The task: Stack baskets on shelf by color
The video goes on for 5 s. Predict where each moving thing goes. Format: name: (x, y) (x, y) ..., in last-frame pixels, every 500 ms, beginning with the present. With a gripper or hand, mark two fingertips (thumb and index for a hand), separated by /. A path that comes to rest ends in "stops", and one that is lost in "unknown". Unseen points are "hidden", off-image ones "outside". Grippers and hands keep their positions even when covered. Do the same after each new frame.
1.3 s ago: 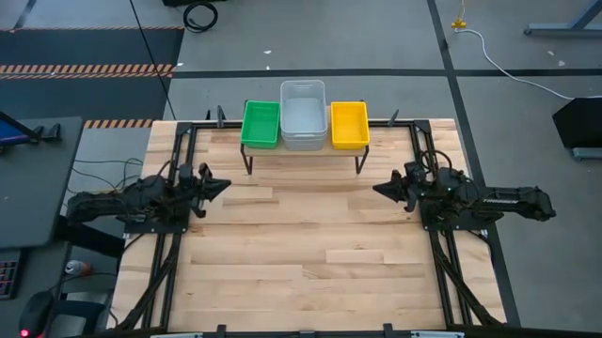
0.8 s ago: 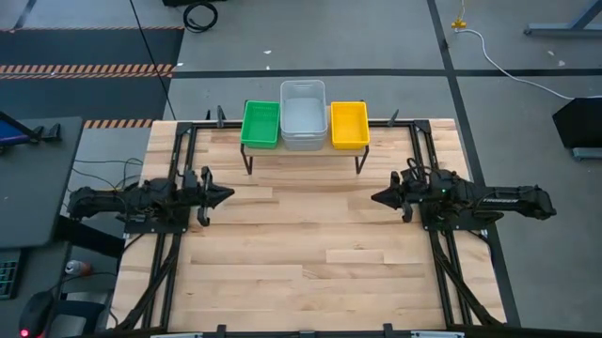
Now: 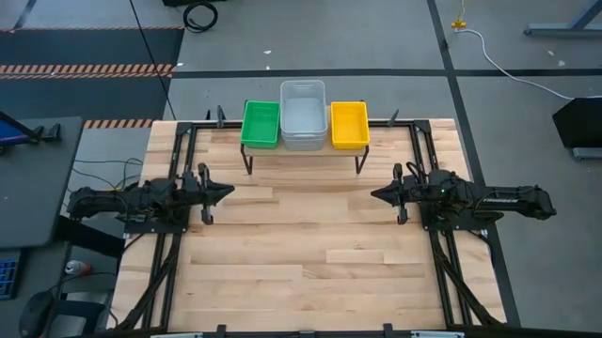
human hand: outside outside outside outside outside (10, 331)/(31, 322) (11, 329)/(30, 315) (11, 327)/(29, 307) (12, 326)/(28, 301) stops
robot's left gripper: (235, 188)/(235, 189) (232, 214)/(231, 215) (235, 201)/(234, 202) stops

